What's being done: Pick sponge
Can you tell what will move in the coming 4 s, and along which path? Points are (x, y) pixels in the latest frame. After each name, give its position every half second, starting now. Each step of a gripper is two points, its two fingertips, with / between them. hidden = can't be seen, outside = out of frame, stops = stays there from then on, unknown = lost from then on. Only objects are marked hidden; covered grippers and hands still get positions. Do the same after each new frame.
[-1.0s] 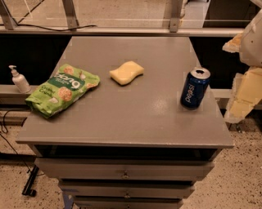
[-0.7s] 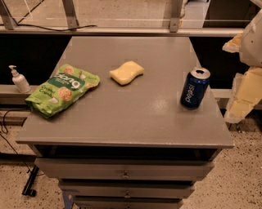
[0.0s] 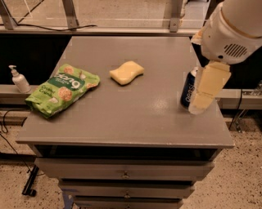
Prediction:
robot gripper: (195, 112)/(192, 41) (154, 104)/(152, 38) (140, 94)/(140, 38) (137, 87)/(139, 41) (136, 87)/(140, 49) (131, 91)/(136, 58) (128, 88)/(133, 63) (127, 85)/(130, 67) (127, 84)/(130, 68)

